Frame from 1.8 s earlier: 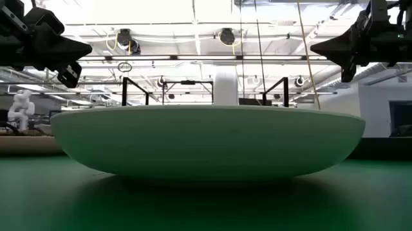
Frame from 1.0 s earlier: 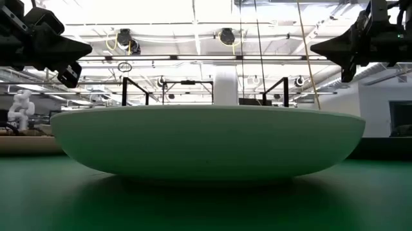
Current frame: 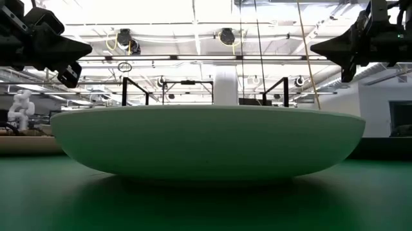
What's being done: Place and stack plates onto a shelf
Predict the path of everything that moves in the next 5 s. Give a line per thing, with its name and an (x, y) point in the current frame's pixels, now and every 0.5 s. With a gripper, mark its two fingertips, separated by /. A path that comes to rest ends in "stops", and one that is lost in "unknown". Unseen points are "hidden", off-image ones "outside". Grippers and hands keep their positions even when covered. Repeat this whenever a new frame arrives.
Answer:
robot's right gripper: (312, 54)/(312, 54) (312, 54)/(312, 54) (312, 54)/(312, 54) (312, 54)/(312, 54) (312, 48)/(312, 48) (302, 43)/(302, 43) (287, 58)/(287, 58) (302, 93)/(304, 91) (314, 121)/(316, 116) (317, 135)/(319, 130) (318, 136)/(320, 133)

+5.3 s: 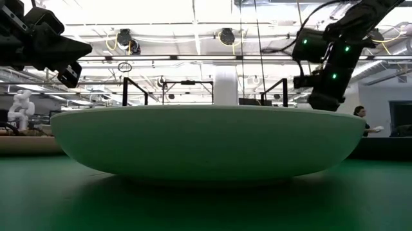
pale green plate: hidden hidden hidden (342, 115) (289, 60) (240, 60) hidden hidden hidden hidden hidden
robot's right gripper: (313, 125)/(315, 122) (325, 137)/(327, 135) (327, 138)/(327, 137) (311, 106)/(311, 106) (274, 37)/(274, 37) (230, 49)/(230, 49) (226, 105)/(226, 105) (231, 116)/(231, 115) (229, 114)/(230, 113) (228, 43)/(229, 45) (266, 1)/(264, 7)

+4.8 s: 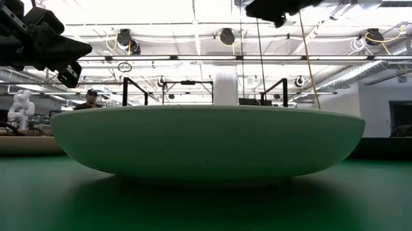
robot's left gripper: (89, 47)/(89, 47) (89, 47)/(89, 47) (89, 30)/(89, 30) (93, 9)/(93, 8) (129, 14)/(128, 14) (147, 31)/(147, 31) (149, 38)/(149, 38) (147, 71)/(147, 71) (176, 101)/(171, 103) (172, 115)/(163, 119) (174, 134)/(165, 140)
robot's right gripper: (248, 11)/(248, 15) outside/(281, 3) (293, 3)/(288, 10) (293, 3)/(288, 9) (293, 4)/(288, 10) stops

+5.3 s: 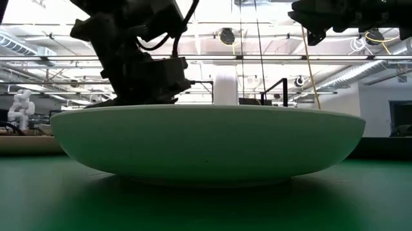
dark teal plate: hidden hidden (222, 41) (230, 68) (239, 94) (239, 105) hidden hidden hidden hidden hidden
robot's left gripper: (173, 151)/(164, 158) (178, 139)/(177, 140) (206, 47)/(206, 47) (221, 72)/(221, 72) (229, 101)/(229, 102) (228, 106)/(227, 108) (232, 102)/(228, 109) (229, 57)/(228, 62) (211, 2)/(212, 1) outside outside
robot's right gripper: (293, 7)/(288, 14) (293, 8)/(288, 14) outside/(288, 6) outside outside outside outside outside (297, 2)/(293, 10) (296, 7)/(292, 14) (296, 15)/(292, 21)

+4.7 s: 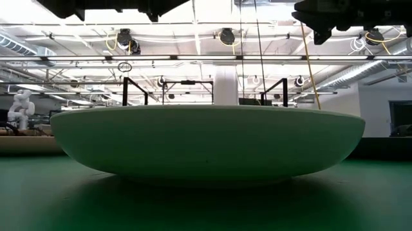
dark green plate: (379, 148) (379, 148) (379, 148) (379, 148) (379, 148) (373, 148) (337, 129) (276, 65) (246, 73) (238, 102) hidden
robot's left gripper: outside outside outside (192, 0)/outside (200, 19)/(201, 11) (200, 18)/(200, 10) (200, 18)/(200, 10) (200, 12)/(200, 3) outside outside outside
robot's right gripper: (296, 7)/(292, 14) (297, 21)/(293, 26) (295, 37)/(292, 42) (309, 90)/(306, 92) (347, 122)/(340, 123) (357, 148)/(351, 147) (348, 137)/(347, 137) (282, 29)/(282, 29) (242, 55)/(242, 55) (235, 98)/(235, 98) (235, 102)/(235, 101)

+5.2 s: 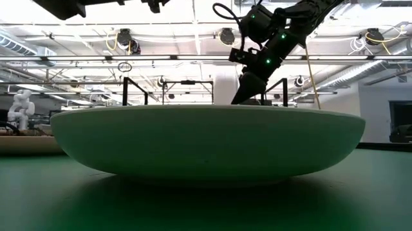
robot's left gripper: outside outside outside outside (188, 1)/outside (146, 55)/(150, 51) (94, 93)/(98, 97) (96, 122)/(100, 127) (93, 126)/(95, 131) (84, 132)/(89, 136) (82, 141)/(87, 146)
robot's right gripper: (235, 102)/(235, 101) (235, 52)/(235, 53) (257, 19)/(256, 22) (283, 15)/(280, 19) (301, 23)/(296, 28) (303, 22)/(298, 27) (301, 13)/(295, 17) (301, 13)/(295, 17) (302, 14)/(296, 19) (305, 15)/(299, 20) (305, 11)/(298, 16)

